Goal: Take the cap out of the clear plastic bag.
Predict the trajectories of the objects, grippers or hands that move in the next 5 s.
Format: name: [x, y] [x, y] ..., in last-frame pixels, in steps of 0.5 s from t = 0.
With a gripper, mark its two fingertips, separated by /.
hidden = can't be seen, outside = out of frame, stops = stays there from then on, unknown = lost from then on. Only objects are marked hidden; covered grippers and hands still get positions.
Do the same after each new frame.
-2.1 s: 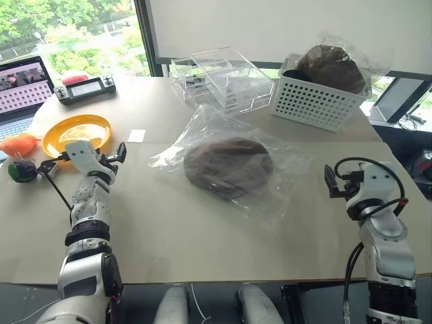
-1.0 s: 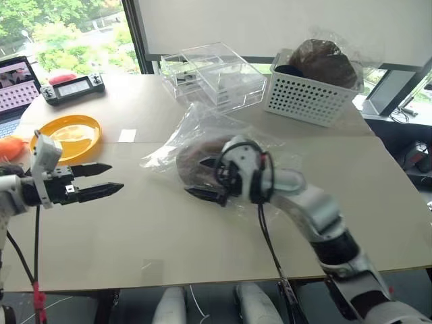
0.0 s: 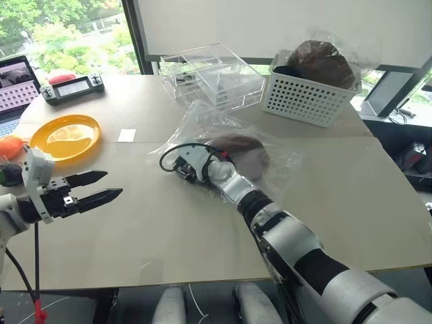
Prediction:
brown cap: [223, 165] [222, 165] [217, 167] [207, 170] [201, 185] [215, 201] [220, 179] [228, 182] [235, 184] [234, 181] [233, 181]
clear plastic bag: [225, 160] [224, 161] [220, 162] [210, 163] [199, 178] [201, 200] [204, 185] [212, 185] [217, 192] [214, 196] [211, 198]
left gripper: [123, 190]/[108, 173] [127, 191]/[112, 174] [127, 190]/[112, 173] [129, 187]/[113, 170] [134, 182]/[119, 165] [142, 182]/[127, 165] [147, 185]/[133, 169] [153, 185]/[140, 169] [160, 185]/[148, 168] [163, 186]/[152, 169] [169, 183]/[160, 166]
right gripper: [173, 169]/[186, 157] [174, 164]/[187, 154] [175, 174]/[184, 163] [174, 183]/[177, 176] [181, 209]/[183, 205] [211, 232]/[214, 226] [220, 198]/[222, 192] [231, 195]/[232, 189] [232, 190]/[230, 174] [219, 188]/[223, 166] [218, 208]/[226, 186]

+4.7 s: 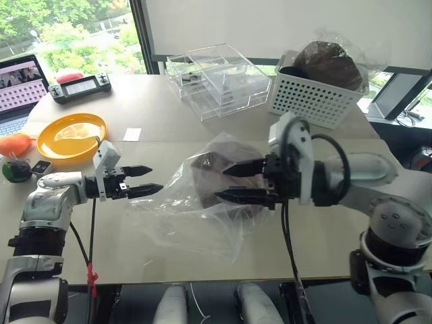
brown cap: [233, 181] [233, 181] [234, 180] [234, 180] [234, 180] [226, 174] [218, 168] [214, 164] [207, 161] stops
clear plastic bag: [211, 198] [211, 198] [212, 196] [211, 198] [209, 199] [204, 189] [201, 178] [203, 172] [202, 165] stops
left gripper: [163, 186]/[153, 169] [173, 182]/[164, 164] [179, 186]/[173, 166] [187, 179]/[180, 160] [183, 176]/[175, 156] [178, 173]/[170, 153] stops
right gripper: [214, 194]/[222, 172] [221, 217]/[228, 195] [233, 223]/[238, 203] [262, 200]/[266, 191] [269, 191]/[272, 189] [244, 189]/[246, 186] [232, 180]/[234, 176] [235, 169]/[237, 167] [231, 165]/[232, 161] [239, 162]/[243, 153] [235, 145]/[246, 129]

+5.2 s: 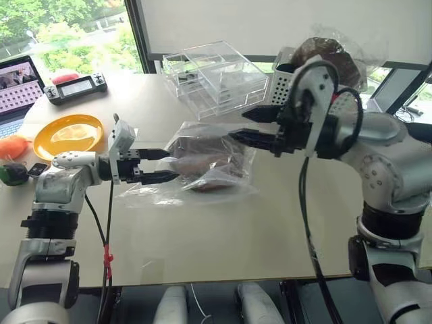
brown cap: [206, 162] [206, 162] [206, 162] [206, 162] [206, 161] [204, 158] [202, 154] stops
clear plastic bag: [199, 167] [199, 167] [199, 167] [199, 167] [197, 167] [196, 164] [194, 159] [194, 152] [195, 153] [198, 157] [197, 153]
left gripper: [180, 175]/[170, 154] [180, 174]/[172, 153] [180, 173]/[172, 153] [181, 175]/[173, 154] [184, 176]/[176, 154] [183, 190]/[174, 170] [180, 204]/[169, 189] [178, 183]/[163, 181] [176, 165]/[162, 166] [169, 146]/[159, 146] [173, 151]/[164, 152]
right gripper: [228, 134]/[242, 115] [218, 179]/[226, 154] [217, 215]/[222, 190] [225, 202]/[228, 181] [219, 197]/[219, 183] [210, 180]/[210, 175] [202, 164]/[203, 161] [199, 151]/[199, 148] [204, 154]/[205, 151] [211, 164]/[212, 161] [205, 152]/[206, 148]

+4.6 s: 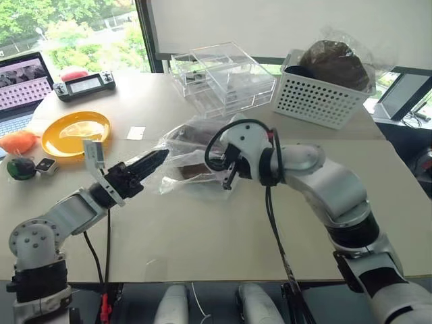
brown cap: [205, 153] [203, 152] [201, 151] [201, 151] [203, 150] [209, 147] [207, 148] [200, 152] [187, 159] [180, 157] [175, 167]
clear plastic bag: [198, 157] [196, 152] [194, 147] [194, 147] [199, 152] [209, 152] [207, 155] [203, 158] [194, 159] [191, 154] [188, 150]
left gripper: [169, 150]/[160, 151] [174, 152]/[165, 152] [179, 153]/[170, 153] [181, 160]/[173, 159] [187, 165]/[181, 161] [203, 156]/[196, 148] [200, 161]/[195, 156] [186, 165]/[183, 163] [165, 174]/[163, 172] [155, 169]/[153, 167] [138, 179]/[136, 177]
right gripper: [211, 163]/[212, 160] [204, 149]/[205, 145] [196, 134]/[197, 131] [195, 134]/[196, 131] [193, 144]/[195, 140] [187, 145]/[188, 142] [190, 148]/[191, 145] [196, 158]/[197, 154] [201, 168]/[201, 165] [203, 169]/[203, 165] [206, 171]/[207, 168]

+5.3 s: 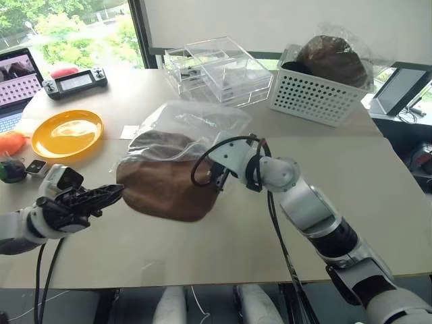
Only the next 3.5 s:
brown cap: [168, 176] [157, 190] [131, 125] [158, 111] [163, 133] [165, 142] stops
clear plastic bag: [183, 149] [183, 153] [185, 158] [188, 160] [192, 161] [194, 162] stops
left gripper: [125, 187]/[123, 185] [98, 184]/[96, 182] [49, 123]/[47, 119] [129, 125]/[126, 122] [146, 154]/[143, 151] [156, 163]/[152, 159] [129, 148]/[107, 146] [100, 145]/[70, 147]
right gripper: [209, 172]/[209, 169] [209, 175]/[210, 172] [211, 180]/[211, 177] [214, 184]/[214, 180] [225, 190]/[226, 185] [225, 198]/[232, 182] [260, 162]/[279, 152] [291, 159]/[319, 153]

